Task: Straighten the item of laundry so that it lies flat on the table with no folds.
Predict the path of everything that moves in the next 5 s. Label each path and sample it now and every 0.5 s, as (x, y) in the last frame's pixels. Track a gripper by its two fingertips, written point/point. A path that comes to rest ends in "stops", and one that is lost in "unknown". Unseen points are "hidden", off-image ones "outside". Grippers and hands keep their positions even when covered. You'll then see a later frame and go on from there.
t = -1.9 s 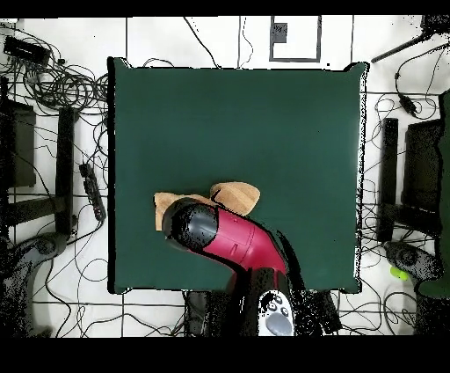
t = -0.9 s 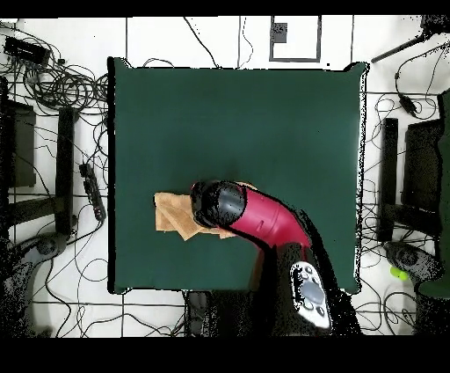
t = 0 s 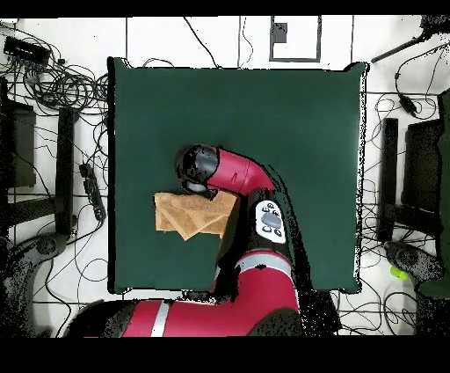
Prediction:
gripper: (191, 172)/(204, 174) (200, 173)/(214, 175) (203, 170)/(218, 173) (212, 178)/(228, 181) (228, 194)/(243, 198) (220, 201)/(235, 203) (203, 203)/(218, 204) (217, 196)/(230, 197) (217, 205)/(230, 205) stops

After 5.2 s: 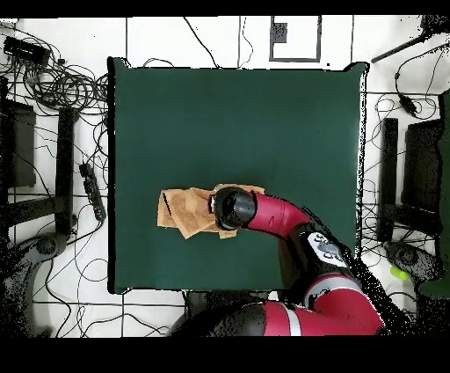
orange towel: (207, 208) (208, 209) (208, 209) (207, 209) (204, 205) (198, 198) (202, 178) (205, 170) (208, 154) (218, 151) (223, 156)
gripper: (220, 204)/(230, 204) (225, 204)/(226, 204) (224, 204)/(225, 204) (221, 203)/(222, 203) (214, 197)/(215, 197) (208, 186)/(209, 186) (210, 170)/(211, 170) (207, 160)/(208, 160) (211, 155)/(212, 155) (231, 160)/(232, 160) (227, 173)/(228, 173)

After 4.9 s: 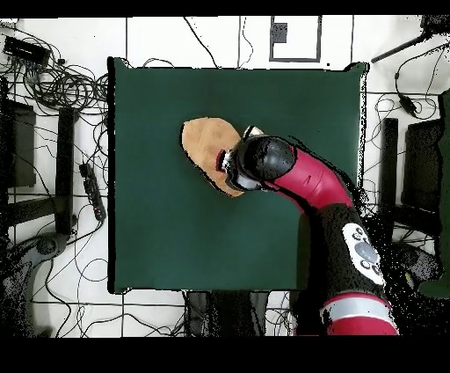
orange towel: (224, 155) (220, 162) (217, 168) (217, 170) (217, 170) (217, 172) (217, 175) (217, 178) stops
gripper: (230, 168)/(231, 168) (219, 181)/(221, 181) (212, 191)/(213, 191) (215, 195)/(217, 195) (215, 195)/(216, 196) (215, 197)/(216, 197) (217, 201)/(218, 201) (220, 203)/(221, 204) (220, 204)/(221, 204) (218, 204)/(223, 205) (215, 205)/(227, 207)

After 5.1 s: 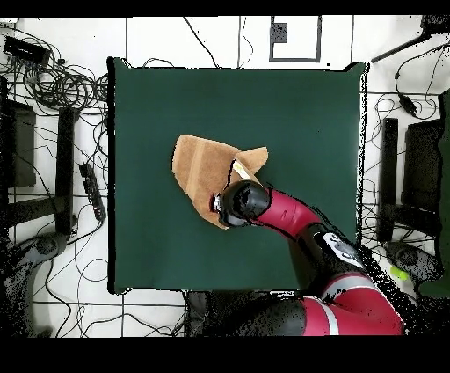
gripper: (215, 206)/(227, 208) (217, 224)/(230, 226) (228, 248)/(241, 247) (215, 240)/(227, 241) (214, 239)/(226, 240) (212, 235)/(225, 237) (216, 216)/(229, 219) (208, 186)/(222, 188) (193, 172)/(206, 173) (195, 172)/(208, 174) (206, 171)/(218, 173)

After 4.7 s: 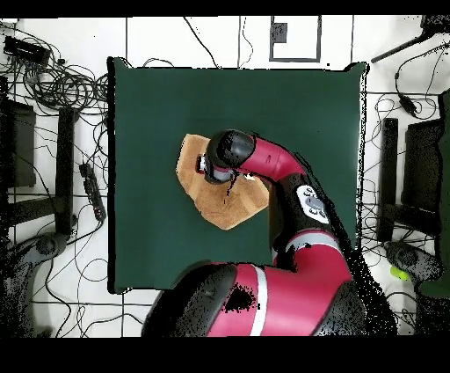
gripper: (203, 172)/(216, 174) (205, 170)/(217, 173) (204, 168)/(217, 171) (204, 166)/(217, 170) (204, 166)/(216, 170) (204, 166)/(216, 170) (203, 166)/(216, 170) (206, 165)/(217, 170) (224, 171)/(235, 178) (237, 186)/(249, 192) (237, 195)/(249, 200)

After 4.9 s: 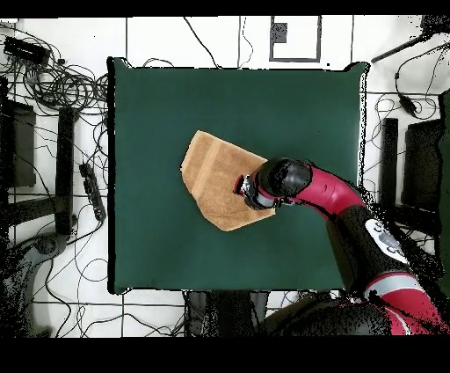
orange towel: (229, 182) (231, 183) (232, 184) (225, 182) (217, 178) (215, 177) (216, 177) stops
gripper: (238, 194)/(249, 199) (240, 199)/(251, 203) (240, 202)/(251, 206) (227, 199)/(239, 202) (206, 196)/(218, 198) (205, 194)/(217, 197) (210, 197)/(221, 198) (222, 205)/(230, 200) (227, 208)/(232, 201) (228, 209)/(233, 201) (233, 211)/(234, 200)

